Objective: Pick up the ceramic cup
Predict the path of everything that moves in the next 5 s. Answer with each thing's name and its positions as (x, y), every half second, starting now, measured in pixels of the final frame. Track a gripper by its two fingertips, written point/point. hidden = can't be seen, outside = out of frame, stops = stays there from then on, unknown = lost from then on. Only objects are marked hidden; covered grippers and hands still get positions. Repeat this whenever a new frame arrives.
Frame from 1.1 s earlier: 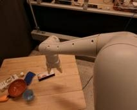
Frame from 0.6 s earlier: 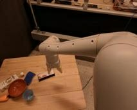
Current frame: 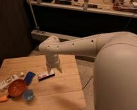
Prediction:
robot's right gripper: (48, 72)/(61, 71) (48, 72)/(61, 71) (48, 72)/(61, 71) (48, 72)/(61, 71) (47, 73)/(61, 71) (38, 79)/(52, 75) (26, 86)/(41, 79) (17, 92)/(33, 82) (14, 95)/(31, 85) (17, 94)/(32, 85) (22, 94)/(35, 85)

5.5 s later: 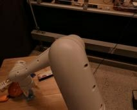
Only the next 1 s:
robot's right gripper: (25, 96)/(38, 87) (30, 98)/(40, 91) (30, 92)/(31, 91)

